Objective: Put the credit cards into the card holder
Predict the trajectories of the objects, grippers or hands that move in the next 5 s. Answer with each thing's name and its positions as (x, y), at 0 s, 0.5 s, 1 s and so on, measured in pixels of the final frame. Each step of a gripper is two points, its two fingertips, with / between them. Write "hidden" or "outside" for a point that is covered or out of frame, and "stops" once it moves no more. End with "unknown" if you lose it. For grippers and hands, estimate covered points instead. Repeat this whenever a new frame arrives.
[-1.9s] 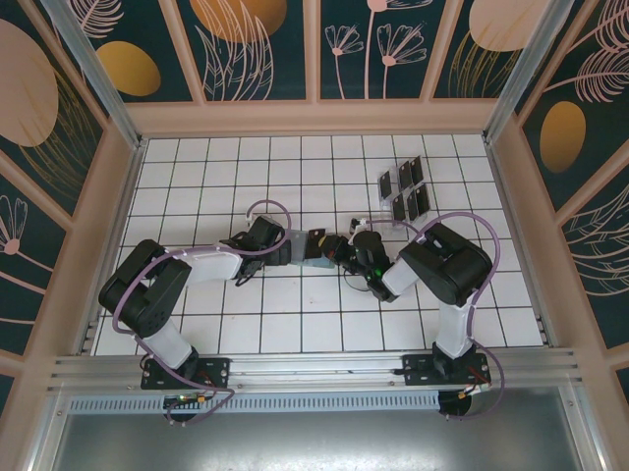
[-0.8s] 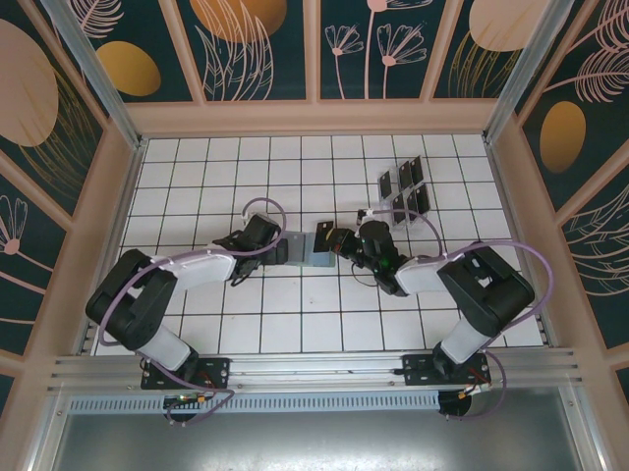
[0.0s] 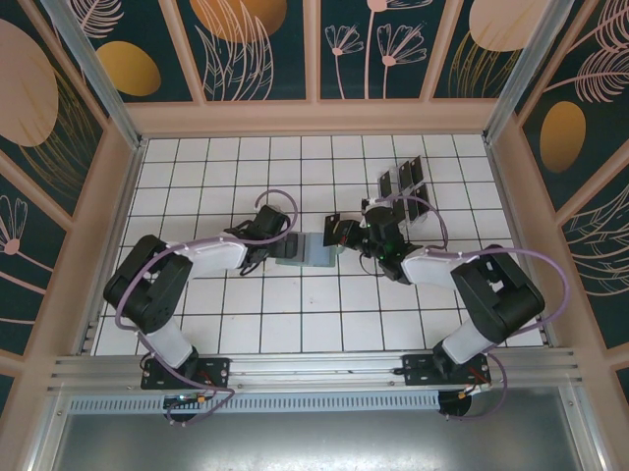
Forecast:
black credit card: (331, 230) (332, 227) (325, 236) (317, 245) stops
robot's left gripper: (257, 240)/(289, 242) (256, 245)/(288, 244) (251, 243)/(284, 241) (246, 251)/(278, 252) stops
robot's right gripper: (337, 227)/(337, 227) (338, 224)/(338, 224) (322, 239)/(322, 239) stops

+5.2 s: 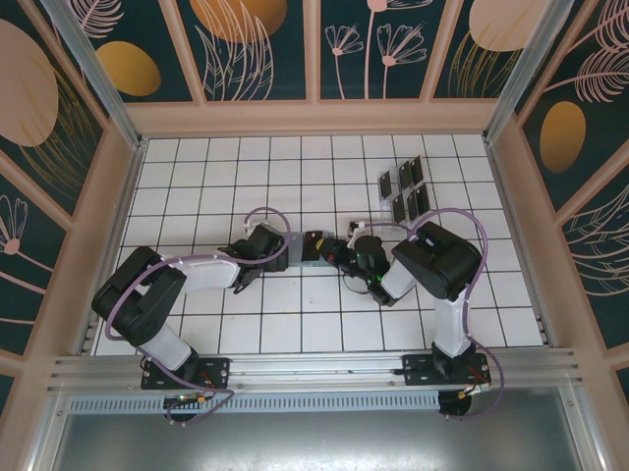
black credit card: (313, 246) (313, 245) (313, 247) (312, 246) (311, 245) (310, 246) (310, 247) (308, 247) (307, 247) (304, 247) (299, 246)
robot's right gripper: (320, 243)/(320, 243) (320, 242)/(320, 242) (322, 244)/(322, 244) (319, 243)/(319, 243) (317, 243)/(317, 243) (318, 244)/(318, 244) (317, 245)/(317, 245) (318, 246)/(318, 246) (317, 246)/(317, 246) (311, 244)/(311, 244) (301, 237)/(307, 242)

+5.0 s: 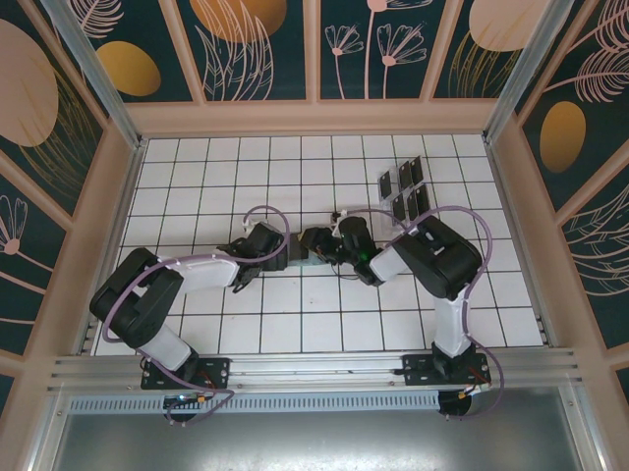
black credit card: (299, 246) (308, 248) (308, 250) (296, 256) (294, 258) (287, 260) (286, 260) (286, 260) (285, 260) (280, 260) (278, 260)
pale green card holder wallet: (304, 248) (312, 250) (312, 252) (303, 257) (299, 259) (298, 260) (298, 260) (298, 260) (296, 260) (292, 260) (290, 260)
robot's left gripper: (245, 252)/(278, 252) (238, 238)/(271, 235) (236, 246)/(269, 243) (237, 250)/(269, 247) (236, 252)/(269, 249) (237, 248)/(269, 245) (233, 248)/(266, 244) (229, 265)/(262, 261) stops
robot's right gripper: (302, 237)/(307, 242) (307, 238)/(318, 243) (307, 240)/(319, 244) (292, 248)/(305, 250) (290, 252)/(303, 252) (285, 256)/(298, 255) (294, 255)/(303, 256) (294, 257)/(300, 258) (293, 261)/(299, 262) (289, 260)/(292, 260) (282, 259)/(293, 260)

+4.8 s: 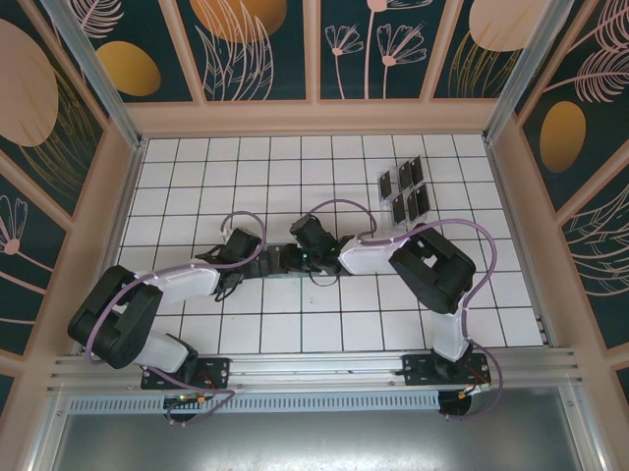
robot's left gripper: (229, 264)/(262, 260) (227, 253)/(260, 248) (235, 247)/(268, 243) (237, 248)/(270, 244) (237, 249)/(270, 246) (251, 253)/(284, 253) (254, 258)/(287, 257) (254, 257)/(286, 257) (258, 254)/(290, 255) (257, 259)/(289, 263) (260, 258)/(292, 262)
robot's right gripper: (283, 261)/(289, 262) (288, 250)/(299, 251) (299, 249)/(310, 250) (304, 249)/(316, 249) (298, 246)/(310, 246) (307, 245)/(318, 245) (306, 242)/(317, 242) (301, 246)/(311, 246) (301, 246)/(312, 247) (297, 246)/(307, 248) (296, 246)/(306, 248)

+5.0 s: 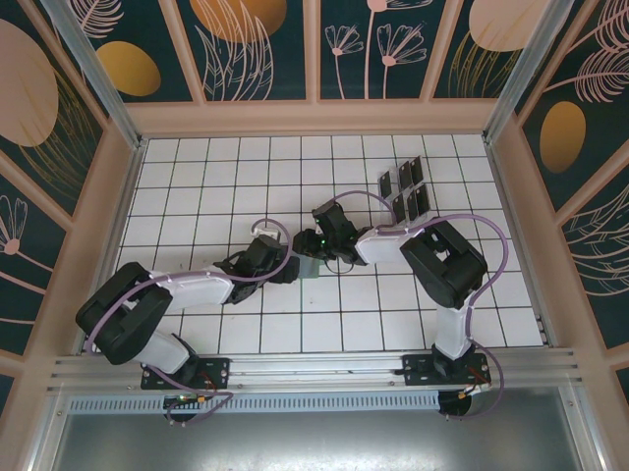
pale green card holder wallet: (290, 260) (289, 260) (288, 260) (284, 259) (282, 258) (281, 258) (280, 257) (283, 256) (288, 252) (294, 250) (298, 249)
robot's left gripper: (260, 258)/(292, 262) (258, 261)/(290, 264) (258, 260)/(290, 263) (253, 262)/(286, 265) (249, 264)/(281, 264) (249, 264)/(281, 263) (248, 264)/(281, 263) (248, 264)/(281, 262) (243, 266)/(276, 264) (244, 257)/(277, 254) (246, 254)/(279, 252)
robot's right gripper: (296, 246)/(306, 248) (296, 245)/(307, 248) (295, 249)/(306, 251) (287, 248)/(298, 250) (288, 246)/(298, 249) (291, 247)/(301, 249) (293, 253)/(303, 256) (292, 253)/(300, 256) (297, 255)/(297, 255) (319, 244)/(319, 244) (308, 239)/(315, 241)

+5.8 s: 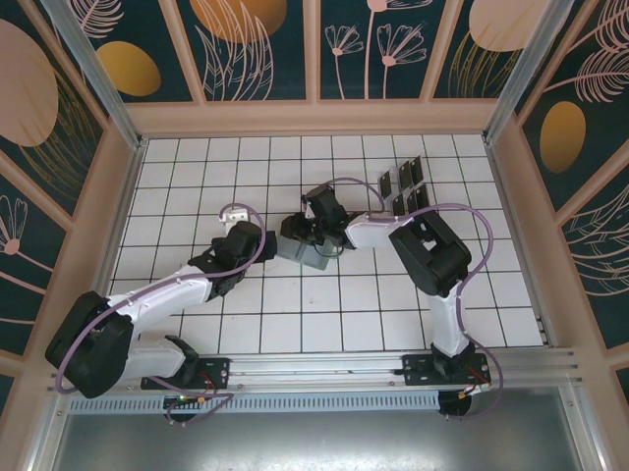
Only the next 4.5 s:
robot's left gripper: (232, 239)/(266, 235) (234, 240)/(268, 236) (234, 244)/(269, 240) (235, 246)/(269, 243) (238, 249)/(271, 246) stops
robot's right gripper: (283, 231)/(292, 234) (288, 212)/(298, 214) (287, 225)/(297, 225) (278, 233)/(289, 232) (359, 188)/(371, 189) (394, 201)/(406, 202) (397, 208)/(407, 208) (396, 208)/(404, 208) (399, 207)/(403, 207) (402, 205)/(402, 205)

